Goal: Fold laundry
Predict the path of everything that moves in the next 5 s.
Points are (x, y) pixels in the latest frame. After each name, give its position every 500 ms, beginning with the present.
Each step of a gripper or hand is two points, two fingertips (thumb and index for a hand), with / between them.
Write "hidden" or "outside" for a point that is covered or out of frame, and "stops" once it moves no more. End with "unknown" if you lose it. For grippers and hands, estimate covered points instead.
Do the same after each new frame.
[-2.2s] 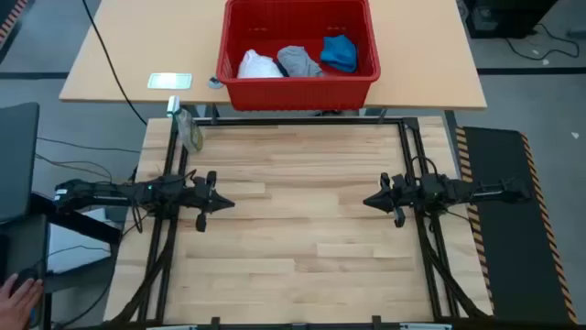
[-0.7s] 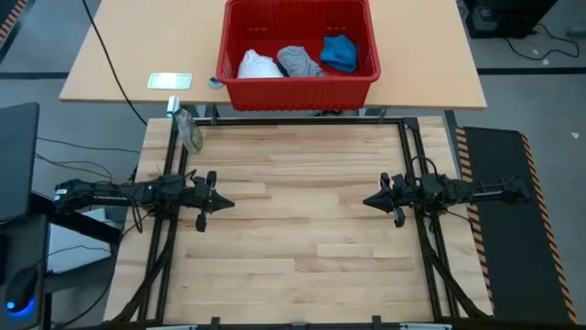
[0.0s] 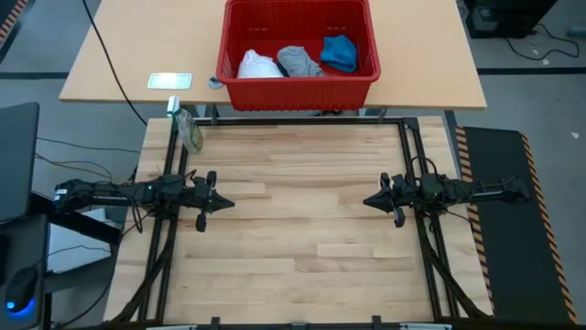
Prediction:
human hand: outside outside outside outside outside outside (253, 296)/(233, 286) (273, 250)/(257, 238) (271, 245)/(259, 234) (264, 260)/(253, 251) outside
robot's left gripper: (235, 207)/(234, 207) (235, 204)/(235, 205) (235, 189)/(235, 189) (216, 148)/(216, 148) (214, 128)/(214, 128) (246, 91)/(247, 91) (267, 58)/(276, 60) (276, 49)/(285, 51) (282, 59)/(288, 63) (292, 38)/(292, 39) (287, 14)/(287, 15)
robot's right gripper: (364, 203)/(363, 202) (364, 203)/(363, 202) (363, 198)/(362, 197) (386, 143)/(386, 142) (369, 149)/(370, 149) (357, 128)/(357, 128) (345, 124)/(345, 124) (343, 127)/(343, 127) (346, 123)/(349, 123) (350, 119)/(350, 119) (346, 115)/(347, 114)

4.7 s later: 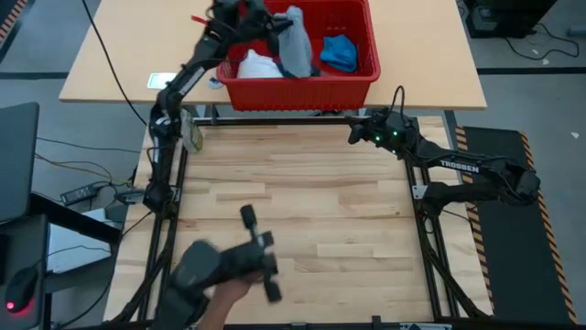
gray garment: (294, 44) (288, 95) (283, 147) (279, 162) (275, 178) (274, 184) stops
robot's left gripper: (292, 20)/(292, 20) (290, 48)/(290, 49) (288, 129)/(288, 130) (268, 159)/(269, 160) (254, 174)/(258, 177) (253, 151)/(259, 158) (260, 144)/(266, 153) (264, 153)/(268, 160) (278, 161)/(281, 169) (283, 175)/(288, 181) (282, 180)/(284, 186)
robot's right gripper: (345, 117)/(346, 117) (346, 116)/(347, 116) (348, 120)/(349, 120) (349, 130)/(350, 130) (340, 135)/(343, 134) (327, 137)/(330, 137) (326, 138)/(329, 138) (321, 147)/(324, 146) (316, 163)/(318, 160) (320, 164)/(323, 162) (326, 173)/(329, 171)

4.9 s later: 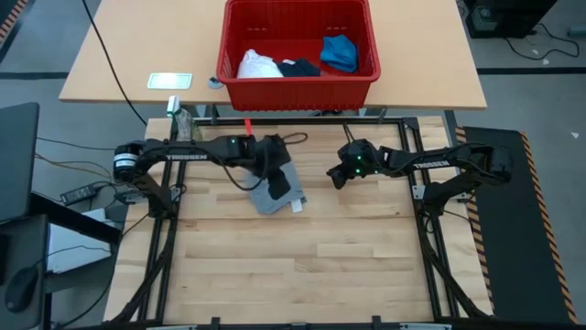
gray garment: (274, 184) (274, 184) (274, 184) (276, 182) (278, 179) (279, 177) (281, 174) (282, 176) (282, 177) (282, 177) (277, 179)
robot's left gripper: (283, 175)/(286, 181) (272, 203)/(274, 209) (269, 207)/(270, 213) (279, 207)/(281, 212) (280, 203)/(282, 209) (275, 202)/(280, 211) (280, 199)/(280, 200) (285, 166)/(285, 166) (259, 189)/(259, 189) (257, 192)/(260, 195) (254, 200)/(256, 205)
robot's right gripper: (327, 174)/(329, 172) (318, 166)/(320, 164) (315, 174)/(317, 172) (313, 181)/(316, 179) (314, 179)/(316, 178) (317, 168)/(320, 166) (317, 163)/(320, 162) (315, 165)/(318, 164) (315, 186)/(318, 185) (314, 176)/(324, 177) (305, 173)/(308, 172)

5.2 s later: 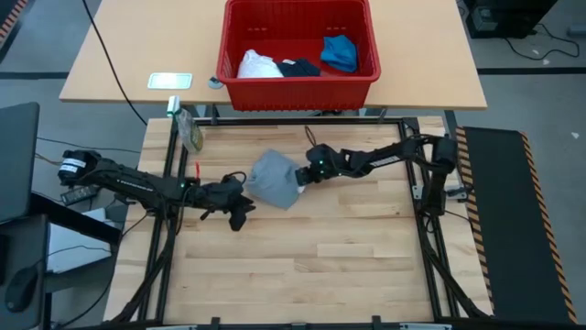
gray garment: (276, 180) (271, 182) (275, 181) (277, 180) (275, 181) (280, 182) (315, 182) (327, 188) stops
robot's left gripper: (254, 203)/(256, 208) (258, 200)/(260, 206) (265, 202)/(267, 214) (277, 206)/(279, 215) (279, 208)/(279, 208) (260, 195)/(260, 195) (256, 169)/(256, 169) (289, 187)/(292, 191) (308, 192)/(312, 201) (313, 196)/(315, 200) (311, 190)/(313, 195)
robot's right gripper: (297, 178)/(297, 178) (294, 168)/(295, 168) (306, 170)/(306, 170) (298, 189)/(299, 189) (297, 184)/(298, 184) (300, 171)/(300, 171) (323, 156)/(324, 155) (333, 164)/(333, 163) (331, 163)/(332, 162) stops

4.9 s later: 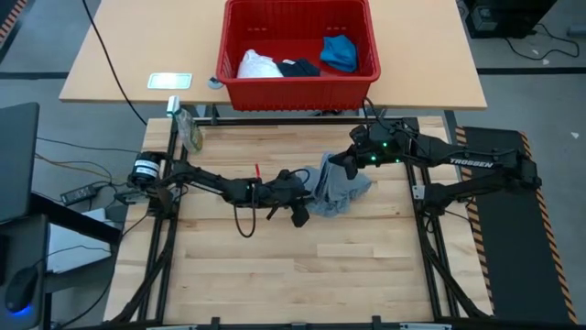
gray garment: (330, 188) (329, 189) (324, 197) (319, 205) (309, 210) (300, 213) (299, 215) (299, 217) (300, 223) (300, 227) (292, 220)
robot's left gripper: (312, 192)/(315, 197) (299, 193)/(299, 193) (297, 194)/(297, 194) (289, 208)/(289, 208) (254, 205)/(254, 205) (255, 203)/(255, 203) (257, 199)/(257, 199) (248, 194)/(248, 194) (258, 184)/(258, 184) stops
robot's right gripper: (329, 160)/(329, 160) (330, 161)/(330, 160) (335, 164)/(336, 163) (332, 172)/(335, 169) (332, 200)/(336, 197) (319, 202)/(323, 199) (294, 190)/(298, 187) (312, 212)/(312, 212) (320, 223)/(322, 221) (310, 190)/(315, 182) (300, 202)/(302, 199)

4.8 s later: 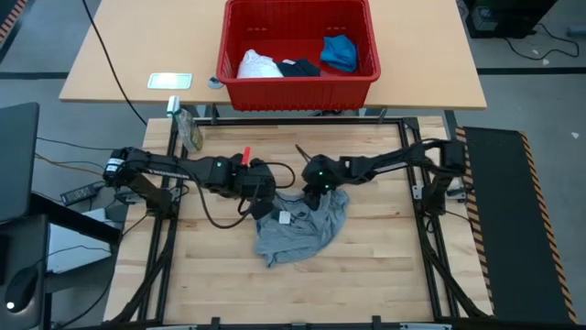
gray garment: (299, 227) (281, 208) (266, 191) (266, 182) (266, 173) (265, 168) (264, 170) (268, 162) (271, 151) (264, 151) (272, 157)
robot's left gripper: (259, 185)/(259, 185) (251, 175)/(251, 175) (266, 174)/(266, 174) (273, 182)/(273, 182) (257, 144)/(257, 144) (263, 130)/(263, 130) (261, 127)/(261, 127) (259, 120)/(259, 120) (259, 103)/(259, 103) (258, 101)/(258, 101) (254, 106)/(254, 106)
robot's right gripper: (299, 199)/(303, 192) (301, 190)/(301, 190) (319, 144)/(319, 144) (315, 166)/(316, 163) (298, 183)/(300, 174) (276, 180)/(281, 170) (272, 191)/(276, 181) (273, 187)/(277, 175) (269, 176)/(273, 162) (272, 162)/(279, 150) (293, 148)/(293, 147)

